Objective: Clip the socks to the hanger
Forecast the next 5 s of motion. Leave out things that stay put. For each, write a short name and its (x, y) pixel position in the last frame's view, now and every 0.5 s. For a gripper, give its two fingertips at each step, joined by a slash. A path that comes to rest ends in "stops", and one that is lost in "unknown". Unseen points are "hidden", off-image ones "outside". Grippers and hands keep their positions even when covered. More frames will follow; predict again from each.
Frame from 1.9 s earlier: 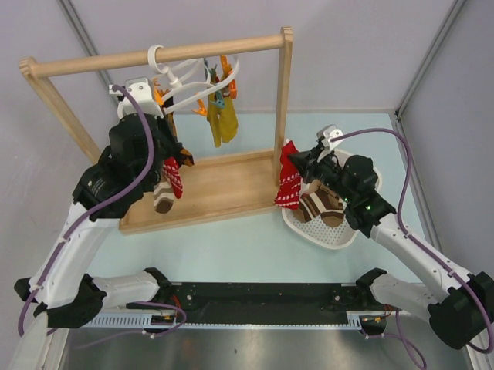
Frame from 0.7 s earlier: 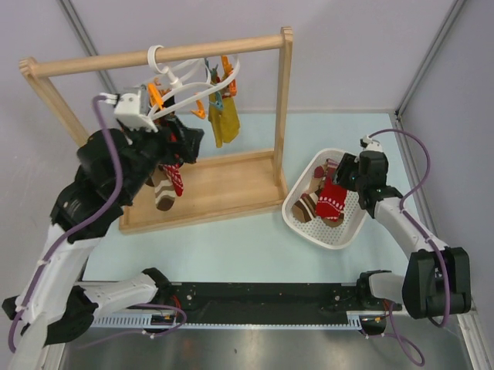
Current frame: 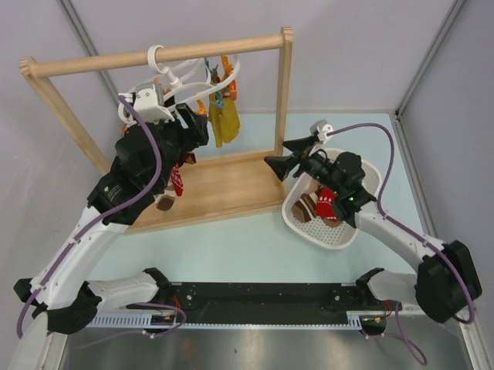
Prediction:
teal clip: (218, 100) (218, 100) (217, 101) (217, 102) (216, 105) (211, 108) stops
robot's left gripper: (181, 121)/(205, 116) (184, 115)/(195, 112) (185, 114)/(192, 112) (185, 114)/(192, 112) (185, 114)/(192, 112) (176, 113)/(188, 110) (171, 115)/(196, 106) (179, 115)/(199, 108) (183, 110)/(196, 105) (184, 109)/(198, 104) (189, 107)/(197, 104)
robot's right gripper: (265, 157)/(283, 142) (231, 149)/(243, 127) (213, 137)/(222, 114) (200, 127)/(208, 105) (196, 122)/(200, 107) (191, 121)/(192, 117) stops

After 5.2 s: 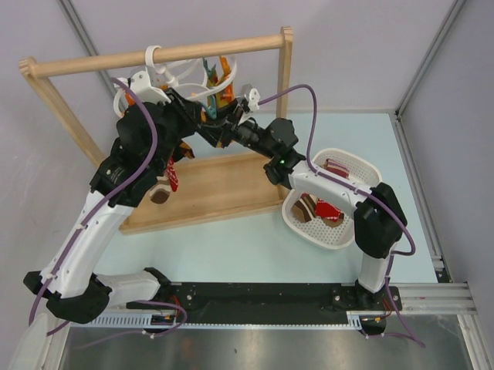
red sock with white pattern: (332, 197) (332, 197) (332, 197) (332, 197) (332, 197) (333, 191) (303, 163) (256, 158) (230, 152) (215, 145) (213, 144)
robot's right gripper: (190, 124)/(195, 115) (213, 139)/(229, 124) (291, 149)/(313, 145) (335, 175)/(346, 177) (332, 187)/(338, 188) (338, 176)/(338, 176) (312, 148)/(312, 148) (256, 141)/(256, 141) (221, 136)/(221, 136) (210, 126)/(210, 126) (209, 125)/(209, 125)

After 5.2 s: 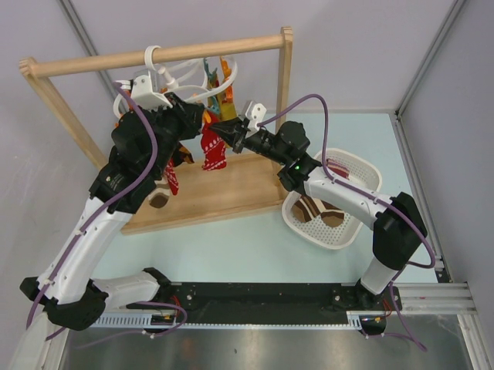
red sock with white pattern: (212, 144) (213, 143) (213, 139) (210, 144) (206, 152) (205, 154) (206, 155) (203, 153) (201, 153) (192, 157) (190, 157)
robot's left gripper: (197, 106)/(201, 105) (195, 107)/(200, 106) (196, 106)/(200, 105) (191, 108)/(207, 105) (183, 110)/(209, 105) (170, 114)/(198, 108) (183, 117)/(208, 117) (196, 117)/(217, 117) (193, 113)/(211, 112) (187, 114)/(202, 111) (183, 115)/(193, 112)
robot's right gripper: (209, 125)/(209, 125) (208, 124)/(208, 124) (207, 119)/(207, 119) (206, 119)/(206, 119) (203, 128)/(211, 113) (217, 126)/(229, 105) (214, 121)/(223, 105) (209, 114)/(218, 99) (206, 113)/(209, 107) (193, 119)/(197, 113) (194, 120)/(199, 114)

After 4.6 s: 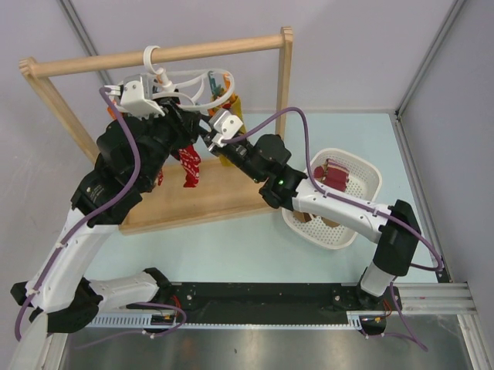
robot's left gripper: (186, 115)/(198, 113) (186, 114)/(191, 113) (183, 114)/(190, 112) (179, 114)/(189, 112) (166, 117)/(187, 110) (179, 117)/(197, 111) (183, 119)/(199, 113) (179, 130)/(192, 124) (182, 126)/(196, 120) (186, 122)/(200, 115) (186, 121)/(201, 114)

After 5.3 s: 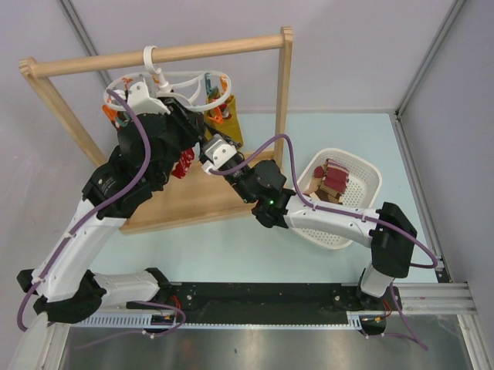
robot's left gripper: (187, 119)/(200, 114) (191, 116)/(200, 113) stops
robot's right gripper: (196, 127)/(202, 122) (197, 127)/(203, 123) (198, 148)/(216, 130) (249, 154)/(274, 137) (309, 161)/(335, 157) (323, 192)/(336, 193) (326, 195)/(334, 196) (332, 195)/(332, 195) (336, 185)/(336, 185) (323, 217)/(333, 218) (328, 189)/(338, 191)

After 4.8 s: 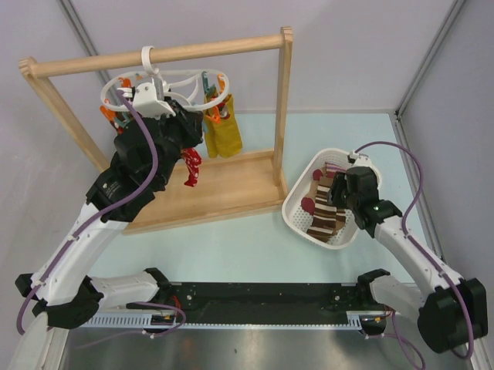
brown and cream striped sock: (325, 210) (325, 210) (325, 210) (325, 210) (325, 210) (326, 206) (310, 192) (270, 183) (226, 177) (225, 175) (225, 171)
robot's right gripper: (329, 194)/(340, 195) (325, 178)/(335, 180) (326, 178)/(334, 180) (327, 174)/(335, 176) (329, 182)/(330, 182) (331, 176)/(331, 176) (310, 156)/(310, 155) (263, 147)/(263, 147) (226, 145)/(226, 145) (216, 136)/(216, 136) (213, 131)/(214, 130)

